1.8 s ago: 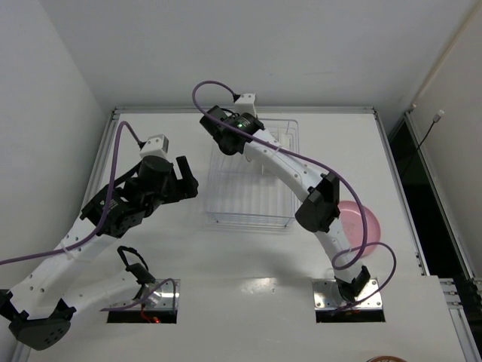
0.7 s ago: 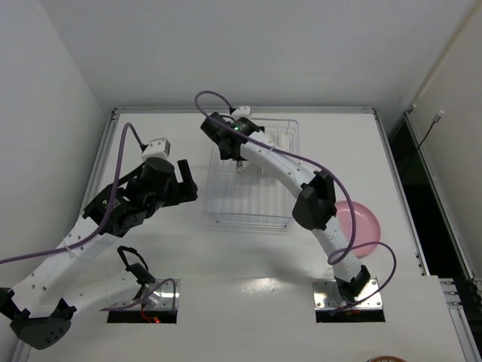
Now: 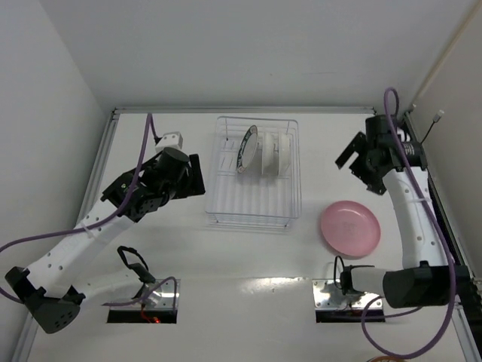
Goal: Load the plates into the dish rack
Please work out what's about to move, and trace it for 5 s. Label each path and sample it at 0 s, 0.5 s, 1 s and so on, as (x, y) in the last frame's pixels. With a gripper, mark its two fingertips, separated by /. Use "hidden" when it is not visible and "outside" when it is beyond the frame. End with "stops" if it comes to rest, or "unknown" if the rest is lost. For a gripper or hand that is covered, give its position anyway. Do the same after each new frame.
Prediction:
pink plate: (350, 228) (350, 228) (350, 228) (347, 223) (360, 195) (307, 113) (265, 120) (247, 139) (240, 151) (231, 138) (227, 114)
robot's left gripper: (178, 186)/(202, 183) (182, 186)/(206, 184) (185, 186)/(210, 185) (186, 184)/(211, 183) (186, 183)/(211, 181) (186, 183)/(211, 181) (169, 179)/(195, 177) (160, 188)/(186, 186) (144, 198)/(170, 194) (171, 193)/(195, 198) (191, 146)/(218, 163)
robot's right gripper: (342, 167)/(367, 186) (360, 233)/(380, 256) (360, 238)/(378, 260) (364, 243)/(369, 249) (374, 215)/(374, 215) (352, 133)/(353, 133) (288, 134)/(288, 134) (272, 144)/(272, 144) (257, 151)/(257, 151) (263, 158)/(264, 158) (257, 115)/(257, 115)

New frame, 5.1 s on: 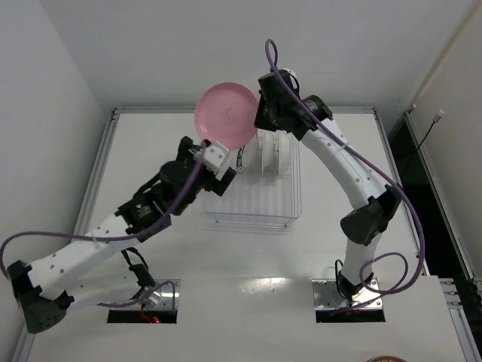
pink plate: (227, 116) (236, 112) (242, 118) (248, 127) (255, 132) (253, 131) (248, 136) (207, 133) (214, 106) (221, 134) (224, 136)
robot's left gripper: (204, 147)/(231, 167) (224, 156)/(239, 173) (249, 149)/(254, 163) (266, 172)/(264, 184) (259, 150)/(261, 163) (258, 144)/(259, 156) (255, 147)/(255, 148) (218, 138)/(221, 138) (222, 101)/(225, 101) (229, 136)/(231, 136) (229, 135)/(231, 135)
robot's right gripper: (257, 121)/(257, 121) (267, 117)/(267, 117) (273, 124)/(273, 124) (286, 121)/(286, 121) (284, 139)/(284, 139) (284, 135)/(284, 135) (278, 145)/(280, 146) (283, 133)/(304, 138) (287, 149)/(308, 153) (288, 157)/(310, 159) (288, 161)/(309, 163)

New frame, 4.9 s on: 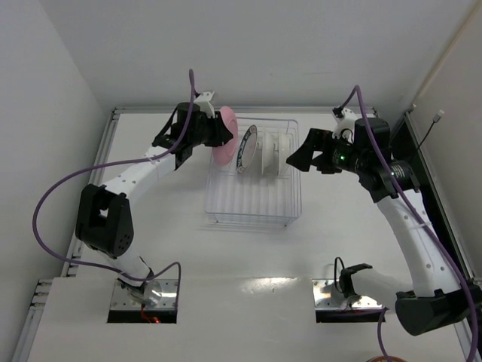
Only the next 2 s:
pink plate: (224, 136) (222, 137) (226, 149) stops
robot's left gripper: (230, 135)/(232, 135) (227, 134)/(229, 134) (222, 141)/(237, 142) (217, 125)/(240, 128) (198, 130)/(223, 136)
robot's right gripper: (288, 160)/(309, 161) (288, 165)/(309, 167) (288, 166)/(310, 168) (290, 169)/(311, 170) (300, 169)/(324, 168)

